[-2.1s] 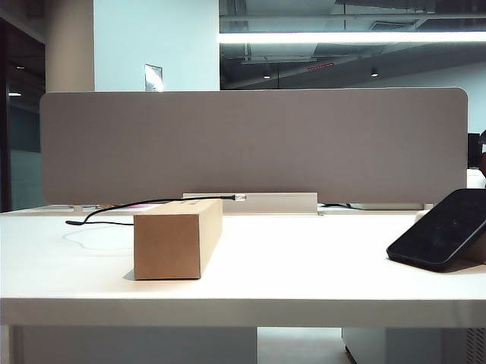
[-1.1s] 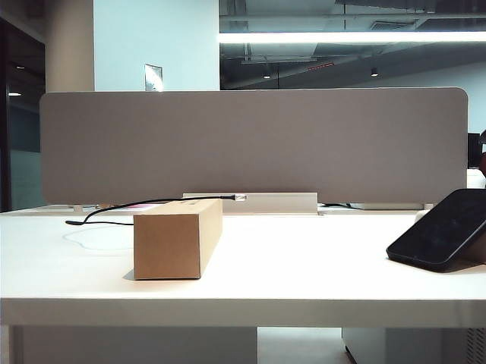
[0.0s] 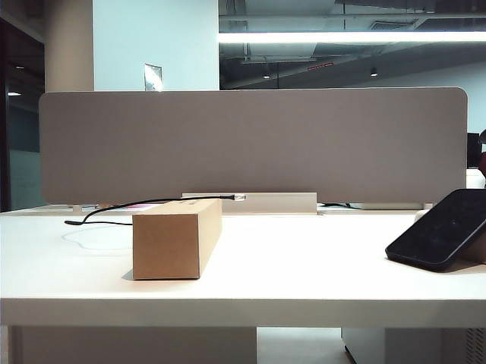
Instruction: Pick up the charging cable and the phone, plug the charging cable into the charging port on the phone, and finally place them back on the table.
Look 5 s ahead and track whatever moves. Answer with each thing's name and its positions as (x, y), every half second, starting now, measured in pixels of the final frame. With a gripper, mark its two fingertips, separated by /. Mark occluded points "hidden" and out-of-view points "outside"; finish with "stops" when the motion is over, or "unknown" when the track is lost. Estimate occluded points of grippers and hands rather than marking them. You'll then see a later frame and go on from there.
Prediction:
black smartphone: (447, 229) (447, 229) (447, 229) (447, 229) (442, 224) (434, 206) (433, 167) (431, 124) (437, 138) stops
robot's left gripper: outside (26, 33)/(27, 33) (124, 79)/(132, 76) (162, 96)/(171, 94) (159, 97)/(169, 94) (165, 94)/(175, 93) (222, 120)/(228, 122) (235, 150)/(241, 151) (228, 176)/(239, 180) (237, 191)/(246, 198) (233, 193)/(240, 197)
robot's right gripper: outside outside (455, 203)/outside (440, 237)/outside (432, 249)/(463, 270) (423, 237)/(426, 239) (407, 157)/(409, 160) (419, 144)/(422, 146) (427, 167)/(430, 170) (427, 167)/(430, 170) (428, 171)/(431, 173)

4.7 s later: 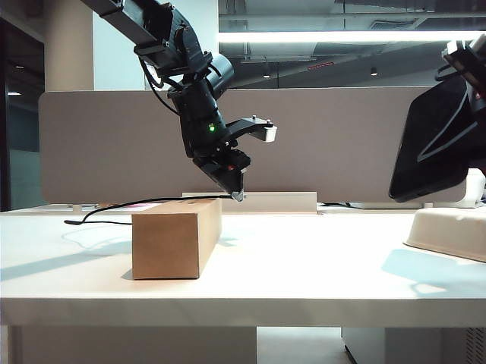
black charging cable: (134, 205) (134, 205) (134, 204) (152, 189) (180, 151) (199, 105) (221, 93) stops
black smartphone: (438, 139) (439, 141) (440, 141) (433, 120) (414, 53) hidden hidden hidden hidden hidden hidden
robot's left gripper: (230, 190)/(240, 198) (233, 197)/(239, 201) (237, 197)/(238, 198) (243, 183)/(244, 183) (288, 98)/(289, 97) (312, 12)/(313, 10) outside outside outside outside outside
robot's right gripper: (427, 168)/(430, 171) (428, 171)/(431, 174) (429, 171)/(432, 174) (428, 170)/(431, 172) (404, 81)/(407, 83) outside outside outside outside stops

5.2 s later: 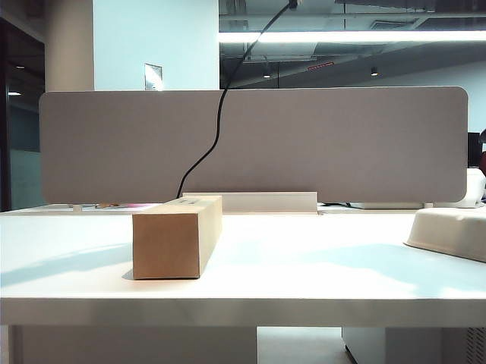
black charging cable: (224, 93) (226, 91) (227, 89) (226, 90) (240, 101) (278, 142) (285, 181) (301, 218) (304, 222) (307, 220) (302, 218)
black smartphone: hidden hidden hidden hidden hidden (430, 41) (433, 118) (453, 181) (454, 208) (463, 225) (467, 228)
robot's left gripper: outside outside outside outside outside (277, 54)/(278, 51) (218, 108)/(218, 108) (164, 31)/(164, 31) (98, 22)/(98, 22) (67, 25)/(67, 25) (61, 6)/(61, 6)
robot's right gripper: outside outside outside outside outside (421, 61)/(423, 63) (429, 132)/(432, 134) (455, 196)/(458, 199) (459, 227)/(463, 229) (465, 235)/(484, 248) (463, 244)/outside

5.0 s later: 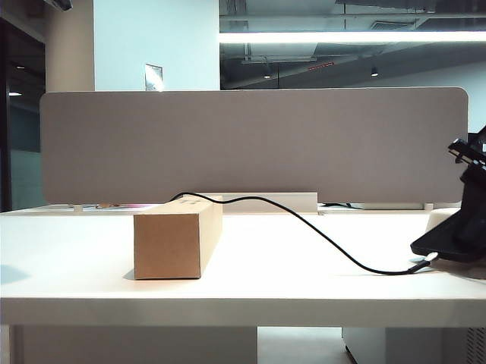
robot's left gripper: (61, 6)/(61, 6) (53, 5)/(53, 5) (49, 50)/(49, 50) (48, 59)/(48, 59) (48, 58)/(49, 58) (46, 60)/(47, 60) (46, 61)/(46, 60) (47, 59)/(48, 59) (59, 48)/(59, 48) (67, 40)/(67, 40) (64, 86)/(64, 86)
robot's right gripper: (463, 244)/outside (468, 190)/outside outside outside outside outside outside outside outside outside outside

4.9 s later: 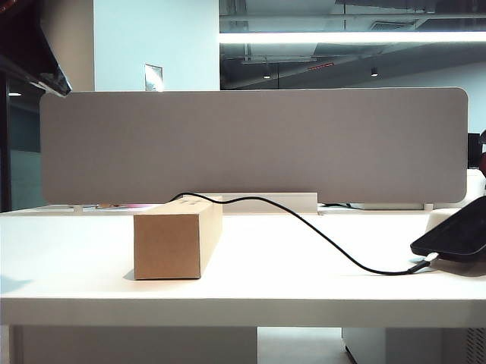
robot's left gripper: (61, 89)/(61, 89) (58, 64)/(58, 64) outside outside outside outside outside outside outside outside outside

